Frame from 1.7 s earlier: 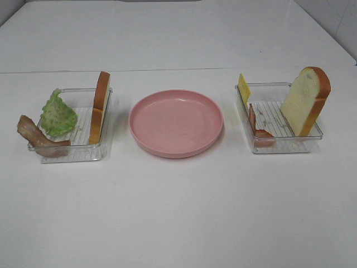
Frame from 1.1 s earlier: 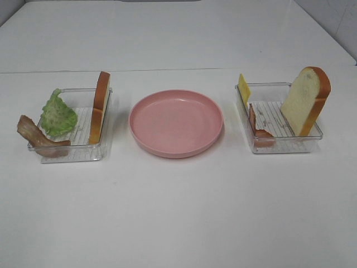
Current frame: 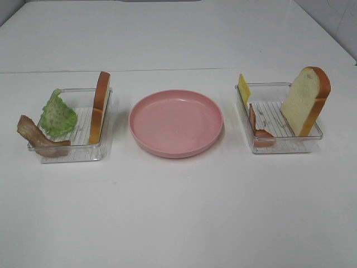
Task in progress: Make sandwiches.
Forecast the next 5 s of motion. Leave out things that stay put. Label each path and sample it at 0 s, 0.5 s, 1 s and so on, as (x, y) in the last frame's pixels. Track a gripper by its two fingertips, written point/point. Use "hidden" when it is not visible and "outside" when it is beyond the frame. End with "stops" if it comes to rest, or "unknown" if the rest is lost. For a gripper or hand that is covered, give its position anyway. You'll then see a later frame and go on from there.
white bread slice: (100, 108) (100, 108) (100, 108) (100, 108) (100, 108) (100, 108) (100, 108) (100, 107) (98, 102) (97, 89) (115, 57)
left gripper: outside outside outside outside (34, 51)/(84, 55) (55, 63)/(101, 66) (81, 82)/(122, 84) (83, 94)/(119, 97) (88, 87)/(110, 89) (91, 71)/(101, 73) (100, 40)/(113, 40)

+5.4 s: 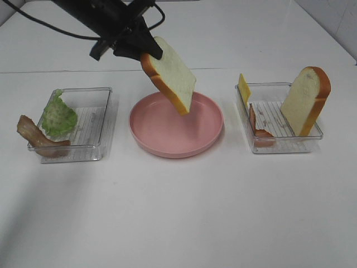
white bread slice: (168, 75) (179, 91) (186, 103) (187, 108) (182, 111) (175, 116) (172, 121) stops
left gripper: (147, 63)/(161, 58) (159, 80)/(172, 74) (168, 92)/(179, 87) (167, 99)/(183, 91) (155, 102)/(184, 88) (133, 86)/(167, 75) (92, 46)/(131, 45) (47, 25)/(87, 27) (30, 62)/(70, 67) (30, 88)/(65, 95) (36, 102)/(62, 108)

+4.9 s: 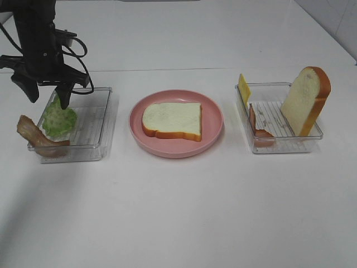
green lettuce leaf: (58, 115) (58, 116) (57, 107) (76, 80) (140, 57) (185, 80) (182, 98) (168, 114) stops
left gripper: (34, 102)/(64, 109) (41, 103)/(56, 107) (44, 95)/(52, 97) (64, 67)/(70, 67) (127, 45)/(132, 42) (174, 68)/(180, 65) (171, 86)/(177, 84) (152, 98)/(170, 99) (112, 78)/(142, 84) (69, 51)/(105, 56) (15, 61)/(48, 64)

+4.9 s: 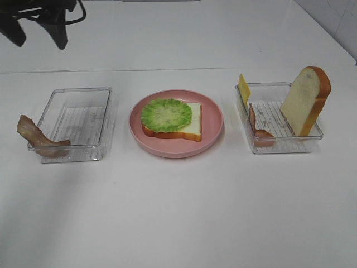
brown bacon strip: (41, 140) (41, 140) (41, 140) (41, 140) (42, 141) (50, 128) (93, 79) (159, 68) (173, 91) (179, 110) (171, 118)
left gripper: (21, 46)/(62, 49) (0, 100)/(12, 103) (2, 120)/(34, 122) (13, 132)/(47, 134) (25, 133)/(40, 135) (41, 119)/(47, 120) (91, 72)/(96, 70) (154, 61)/(160, 57) (168, 83)/(173, 80) (165, 99)/(180, 96) (131, 97)/(166, 93)

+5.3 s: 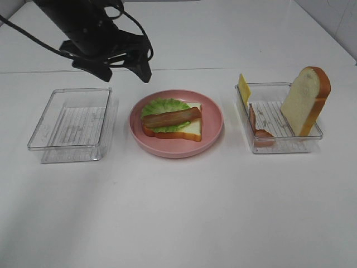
pinkish bacon strip: (259, 130) (259, 130) (259, 130) (259, 130) (259, 130) (259, 130) (259, 130) (259, 130) (259, 130) (260, 130) (229, 101)
right gripper: outside outside outside outside outside outside (294, 78)/(337, 78) (268, 90)/(304, 91) (248, 106)/(272, 107) (249, 119)/(260, 120) (225, 84)/(232, 86)

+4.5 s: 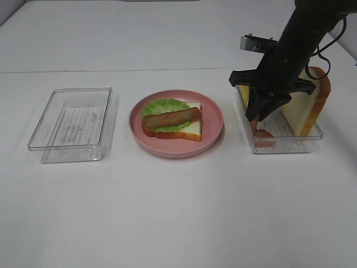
pinkish bacon strip: (260, 130) (227, 98) (194, 67) (169, 69) (150, 93) (142, 86) (157, 105) (171, 112) (177, 115) stops
right gripper: (249, 120)/(259, 121) (223, 81)/(230, 84) (196, 42)/(200, 47) (172, 44)/(175, 50) (148, 74)/(151, 79) (145, 69)/(148, 73) (167, 97)/(172, 100) (182, 103)/(194, 107) (182, 101)/(217, 108) (213, 86)/(250, 84) (228, 76)/(263, 74)

